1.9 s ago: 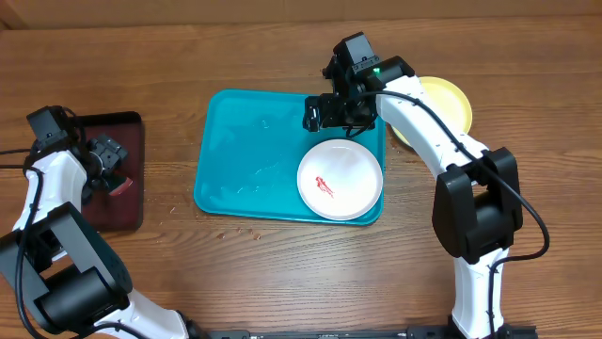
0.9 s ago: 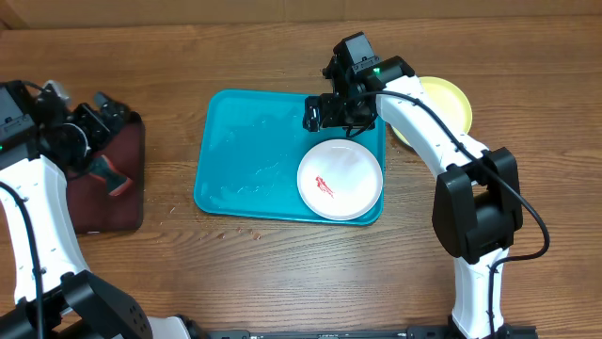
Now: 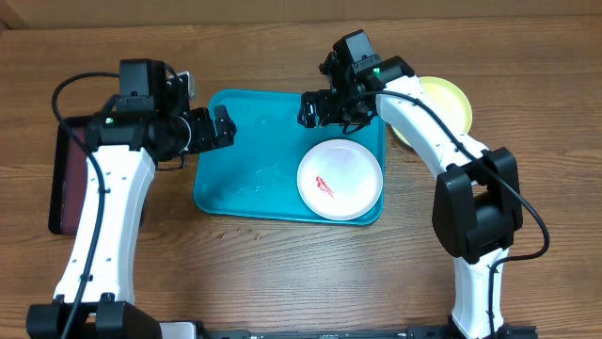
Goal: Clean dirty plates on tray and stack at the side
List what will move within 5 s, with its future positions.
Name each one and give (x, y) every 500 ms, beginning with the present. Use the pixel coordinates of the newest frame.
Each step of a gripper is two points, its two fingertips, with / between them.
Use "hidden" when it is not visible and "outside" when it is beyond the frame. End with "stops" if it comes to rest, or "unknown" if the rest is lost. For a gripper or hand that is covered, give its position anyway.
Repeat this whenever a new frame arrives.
robot's left gripper: (189, 140)/(232, 128) (189, 145)/(232, 132) (189, 145)/(232, 132) (189, 147)/(232, 135) (196, 150)/(239, 138) (233, 163)/(271, 158) (229, 171)/(262, 166) (128, 172)/(158, 147) (89, 178)/(113, 149) (98, 190)/(117, 166) (100, 191)/(116, 170)
robot's right gripper: (300, 121)/(337, 119) (316, 135)/(356, 130) (319, 134)/(359, 128) (319, 134)/(359, 128) (319, 133)/(359, 128) (309, 112)/(348, 106) (329, 136)/(370, 133) (346, 151)/(375, 148) (354, 151)/(383, 144) (351, 155)/(378, 148) (348, 157)/(374, 150)

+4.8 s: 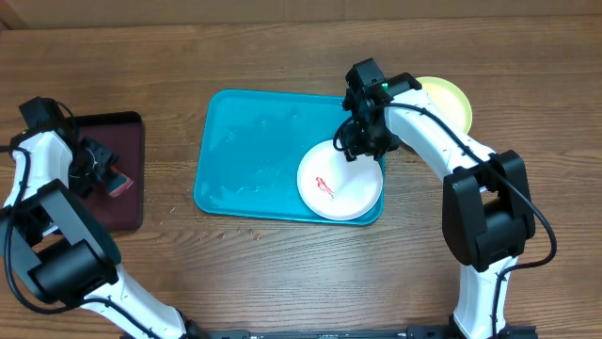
white plate: (340, 179) (340, 179) (340, 179) (340, 179) (339, 180) (314, 169) (303, 167) (297, 162) (295, 158) stops
green and pink sponge: (110, 175) (110, 176) (109, 177) (109, 178) (113, 179) (121, 173) (152, 151) (217, 138) (259, 142) (272, 153) (283, 161)
robot's left gripper: (93, 188)/(110, 166) (105, 187)/(115, 175) (105, 178)/(106, 177) (105, 178)/(106, 178) (110, 179)/(110, 178) (120, 172)/(120, 172) (136, 145)/(136, 145) (215, 136)/(216, 136) (287, 140)/(288, 140) (298, 160)/(298, 160) (277, 152)/(278, 152)
robot's right gripper: (349, 156)/(374, 149) (350, 157)/(375, 150) (354, 158)/(378, 151) (358, 162)/(380, 155) (362, 167)/(378, 163) (351, 163)/(353, 162) (336, 160)/(341, 161) (336, 162)/(337, 162) stops

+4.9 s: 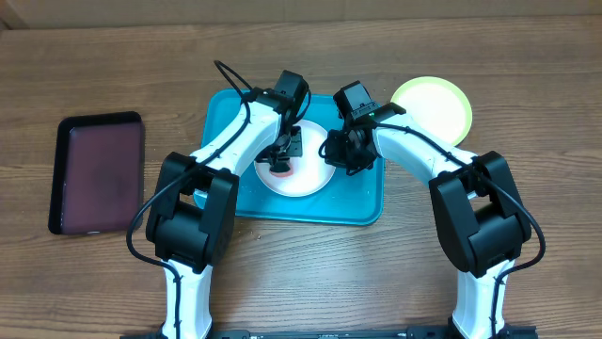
green and pink sponge: (281, 162) (287, 160) (279, 167) (270, 160) (291, 164) (279, 173) (303, 168) (296, 159) (279, 151) (294, 151) (289, 159)
robot's left gripper: (278, 155)/(278, 155) (294, 152)/(294, 152) (268, 168)/(268, 168) (273, 150)/(273, 150) (300, 159)/(300, 159) (273, 172)/(273, 172) (310, 157)/(310, 157) (309, 163)/(309, 163) (272, 149)/(272, 149) (306, 142)/(307, 142) (291, 158)/(291, 158)

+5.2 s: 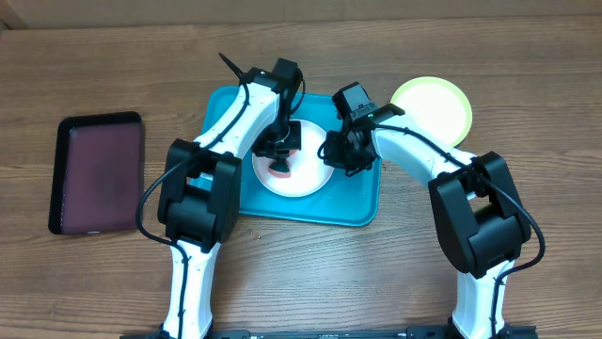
green and pink sponge: (281, 164) (252, 150) (165, 132) (96, 159) (104, 166) (100, 165) (107, 177) stops
robot's left gripper: (280, 157)/(280, 157) (254, 139)/(255, 139) (154, 126)/(154, 126) (89, 154)/(90, 154) (100, 163)/(100, 162) (89, 159)/(89, 158) (107, 178)/(108, 177) (84, 175)/(105, 156) (91, 156)/(110, 135) (107, 130)/(131, 110) (119, 171)/(149, 144)

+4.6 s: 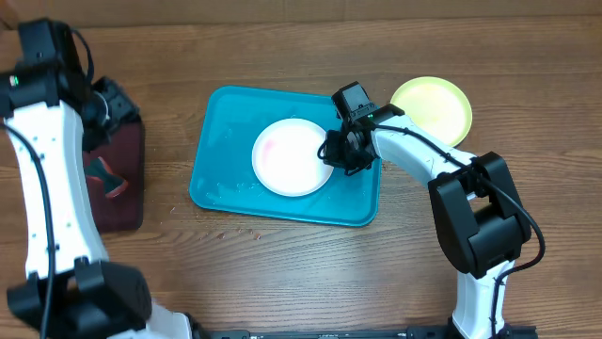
white plate: (293, 157) (292, 157) (286, 158) (282, 146) (288, 118) (298, 93) (300, 85) (318, 98) (369, 95) (403, 93) (416, 103)
robot's left gripper: (107, 136)/(131, 116) (115, 174)/(152, 140) stops
robot's right gripper: (334, 161)/(334, 161) (334, 161)/(334, 161) (326, 155)/(326, 155) (319, 141)/(320, 141) (324, 103)/(324, 103) (326, 75)/(326, 75) (312, 68)/(312, 68) (340, 84)/(340, 84) (401, 94)/(401, 94) (479, 107)/(479, 107) (468, 122)/(476, 127)

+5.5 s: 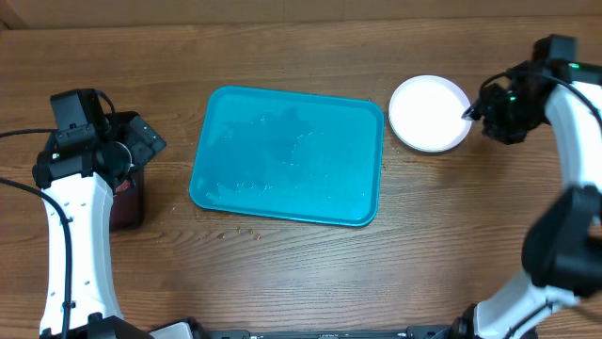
robot's right gripper: (463, 118)/(482, 131) (461, 141)/(507, 164) (449, 172)/(498, 192) (449, 172)/(498, 192) (443, 181)/(490, 197) (427, 216)/(473, 212) (424, 230)/(470, 221) (421, 224)/(466, 209) (416, 210)/(461, 194) (420, 198)/(468, 183) (434, 189)/(484, 181)

